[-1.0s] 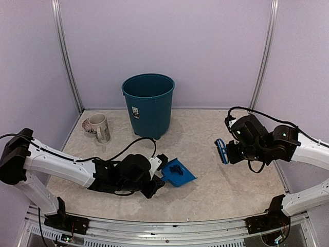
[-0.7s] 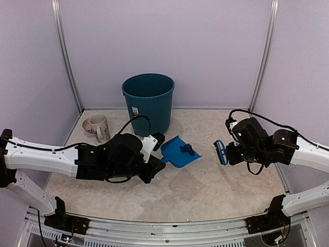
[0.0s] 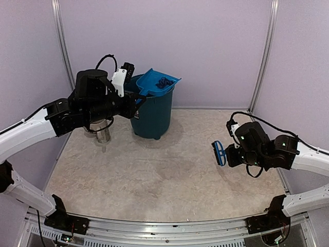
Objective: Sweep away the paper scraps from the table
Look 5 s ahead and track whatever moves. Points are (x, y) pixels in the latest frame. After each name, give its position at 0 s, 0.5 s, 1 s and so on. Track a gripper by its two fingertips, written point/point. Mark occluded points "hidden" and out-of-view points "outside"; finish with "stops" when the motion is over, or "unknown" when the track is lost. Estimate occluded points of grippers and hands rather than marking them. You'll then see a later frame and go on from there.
blue dustpan: (155, 84) (146, 80) (139, 76) (136, 74) (135, 66) (140, 67) (151, 78) (168, 90) (187, 126) (206, 146) (212, 155)
blue hand brush: (220, 153) (220, 153) (220, 153) (222, 152) (221, 153) (219, 153) (220, 150) (222, 146) (234, 138) (246, 132) (245, 134)
dark blue paper scraps: (164, 83) (151, 81) (143, 80) hidden hidden hidden hidden hidden hidden hidden hidden
robot's left gripper: (141, 98)/(144, 99) (134, 85)/(138, 86) (130, 84)/(133, 86) (131, 85)/(131, 87) (128, 78)/(129, 80) (130, 75)/(132, 78) (135, 81)/(138, 83) (151, 101)/(154, 103) (171, 138)/(174, 140) (193, 156)/(196, 158) (202, 166)/(205, 168)
robot's right gripper: (227, 150)/(228, 150) (227, 152)/(227, 152) (227, 150)/(228, 150) (229, 150)/(230, 150) (229, 151)/(230, 151) (228, 152)/(229, 152) (228, 150)/(228, 149) (230, 145)/(231, 145) (242, 139)/(242, 139) (254, 135)/(255, 135) (254, 135)/(255, 135)

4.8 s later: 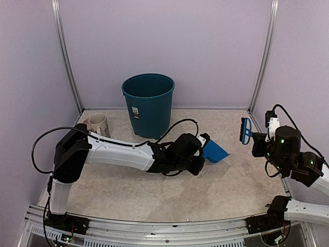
blue dustpan: (212, 152) (212, 158) (212, 163) stops
blue hand brush: (247, 132) (243, 136) (237, 141) (225, 147) (218, 152) (216, 158) (217, 163) stops
robot's left gripper: (200, 160)/(203, 162) (201, 172)/(203, 173) (194, 173)/(203, 179) (181, 159)/(193, 166) (141, 131)/(158, 138) (107, 125)/(127, 130) (105, 129)/(127, 134) (106, 129)/(127, 134) (96, 121)/(117, 123) (72, 113)/(92, 109) (61, 122)/(80, 118)
robot's right gripper: (254, 135)/(255, 135) (252, 136)/(252, 136) (244, 142)/(244, 141) (230, 148)/(230, 147) (218, 153)/(218, 153) (216, 161)/(216, 161) (213, 168)/(215, 165) (204, 174)/(212, 163) (192, 164)/(211, 147) (237, 131)/(258, 128) (244, 139)/(263, 137)

